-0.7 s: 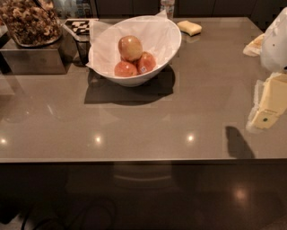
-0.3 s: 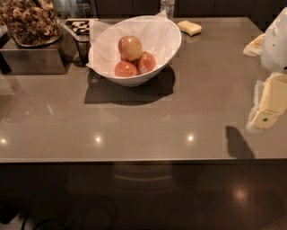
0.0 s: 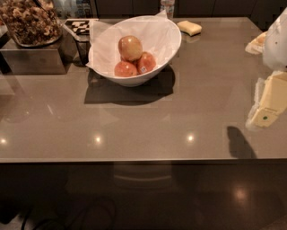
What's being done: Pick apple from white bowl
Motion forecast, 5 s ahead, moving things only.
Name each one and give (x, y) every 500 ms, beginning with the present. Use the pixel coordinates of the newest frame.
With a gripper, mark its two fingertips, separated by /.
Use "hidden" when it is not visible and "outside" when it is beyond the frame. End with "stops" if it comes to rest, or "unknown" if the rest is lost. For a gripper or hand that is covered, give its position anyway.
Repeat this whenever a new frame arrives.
robot gripper: (251, 127)/(247, 50) (244, 96)/(257, 27) (237, 70)/(257, 10) (226, 55)/(250, 3) (206, 60)/(229, 14) (192, 61)/(213, 16) (178, 60)/(196, 17) (164, 58)/(177, 17) (150, 56)/(161, 18) (142, 54)/(152, 17) (141, 54)/(151, 19)

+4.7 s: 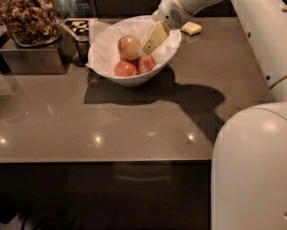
red-yellow apple: (130, 48) (130, 48) (130, 48) (130, 48) (130, 48) (130, 48) (130, 48) (130, 48) (130, 47) (132, 43) (138, 36)
robot gripper: (142, 54)/(152, 17) (141, 54)/(150, 20) (140, 55)/(148, 23) (138, 55)/(146, 26) (136, 56)/(144, 27) (133, 57)/(141, 29) (129, 57)/(137, 33) (126, 57)/(133, 37) (125, 57)/(132, 38) (128, 55)/(133, 36) (134, 49)/(139, 29)

